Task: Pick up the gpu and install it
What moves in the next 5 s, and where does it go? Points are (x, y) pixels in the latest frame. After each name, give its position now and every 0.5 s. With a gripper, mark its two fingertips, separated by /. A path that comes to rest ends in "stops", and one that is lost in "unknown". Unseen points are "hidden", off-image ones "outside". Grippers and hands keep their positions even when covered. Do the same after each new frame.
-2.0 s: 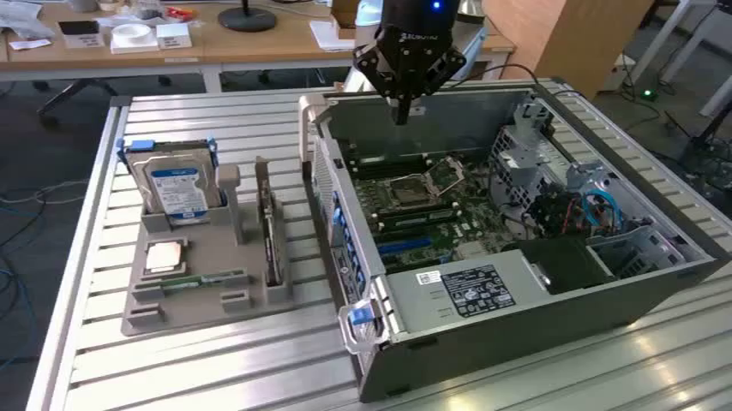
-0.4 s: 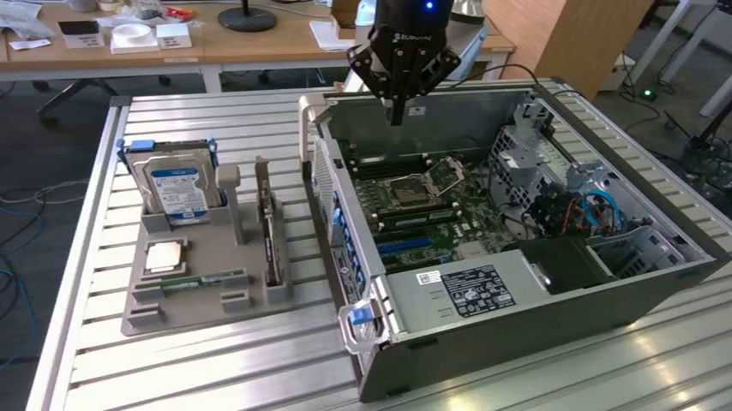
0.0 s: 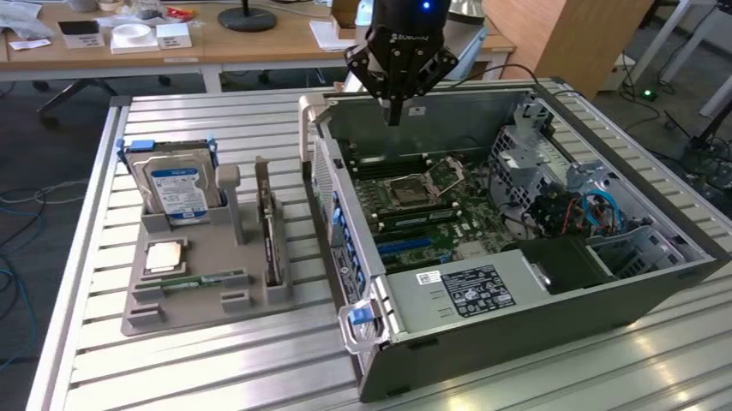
gripper: (390, 122)/(390, 122) (387, 123)/(387, 123) (385, 123)/(385, 123) (383, 123)/(383, 123) (380, 124)/(380, 124) (377, 124)/(377, 124) (374, 124)/(374, 124) (371, 125)/(371, 125) (367, 125)/(367, 125) (362, 126)/(362, 126) (357, 126)/(357, 126)

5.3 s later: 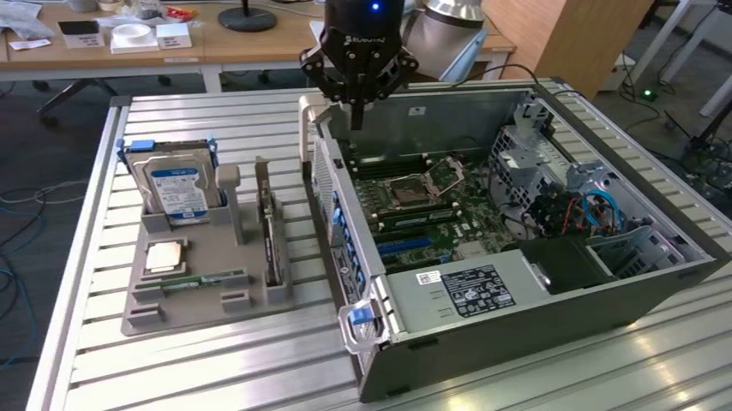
gripper: (354, 127)/(353, 127) (347, 128)/(347, 128) (341, 128)/(340, 128) (335, 129)/(334, 129) (329, 130)/(328, 130) (321, 130)/(320, 131) (312, 131)/(311, 131) (303, 132)/(302, 132) (293, 133)/(292, 133) (279, 135)/(278, 135) (272, 136)/(271, 136)

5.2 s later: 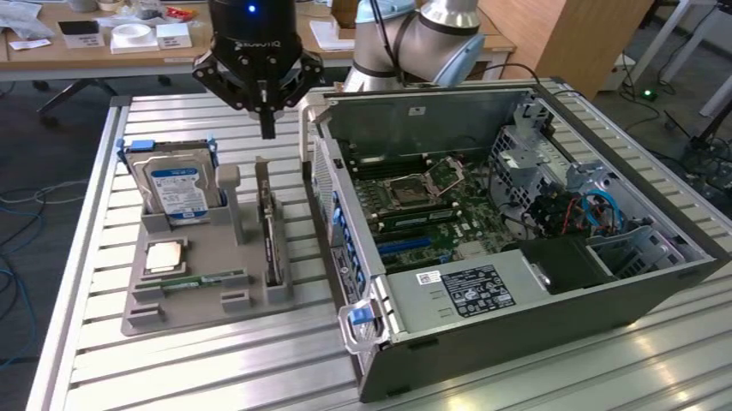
gripper: (269, 136)/(268, 136) (262, 137)/(262, 137) (256, 138)/(256, 138) (252, 138)/(251, 138) (248, 139)/(248, 139) (248, 139)/(248, 139) (249, 144)/(248, 144) (250, 151)/(249, 151) (251, 155)/(250, 155) stops

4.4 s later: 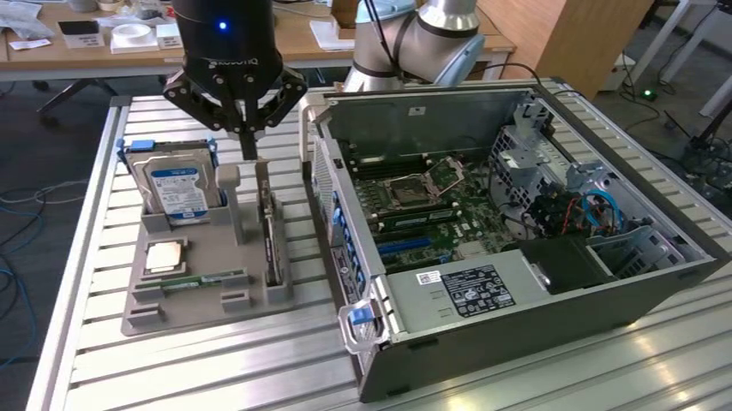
gripper: (251, 157)/(250, 157) (251, 158)/(251, 158) (251, 160)/(251, 160) (252, 161)/(251, 161) (252, 161)/(252, 161) (252, 161)/(252, 161) (252, 161)/(252, 161) (253, 161)/(250, 161) (262, 160)/(242, 161) (270, 159)/(234, 161) (270, 163)/(235, 166)

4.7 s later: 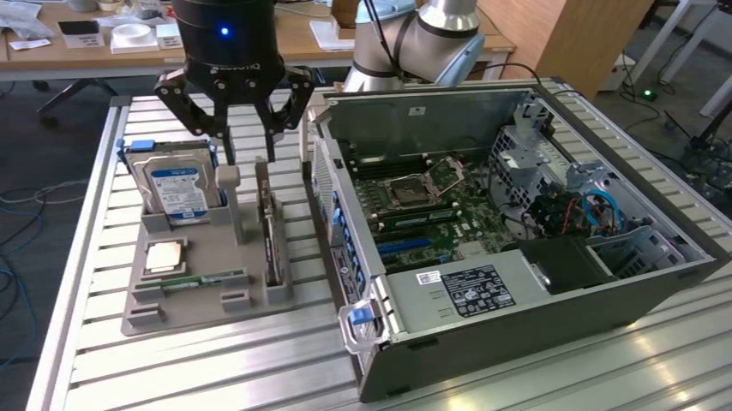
gripper: (270, 160)/(234, 162) (270, 165)/(235, 168) (270, 169)/(236, 171) (271, 172)/(237, 174) (271, 173)/(237, 176) (270, 174)/(237, 177) (270, 175)/(238, 178) stops

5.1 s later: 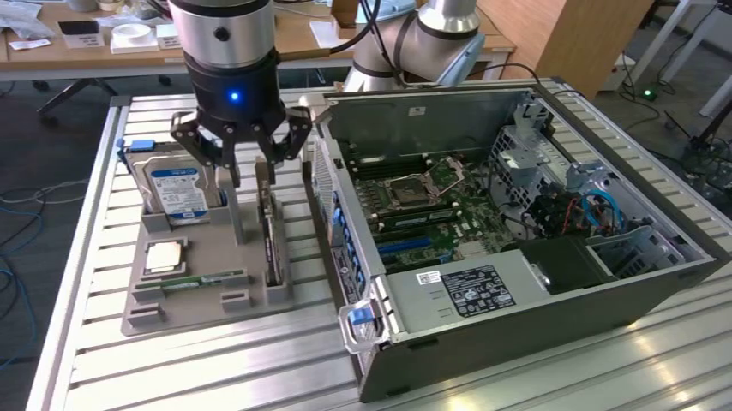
gripper: (271, 181)/(239, 183) (271, 182)/(239, 184) (271, 185)/(239, 187) (271, 185)/(239, 188) (271, 186)/(240, 188) (271, 186)/(240, 189) (271, 187)/(240, 189) (271, 188)/(240, 191) (271, 193)/(240, 195) (270, 197)/(239, 199) (270, 199)/(239, 201)

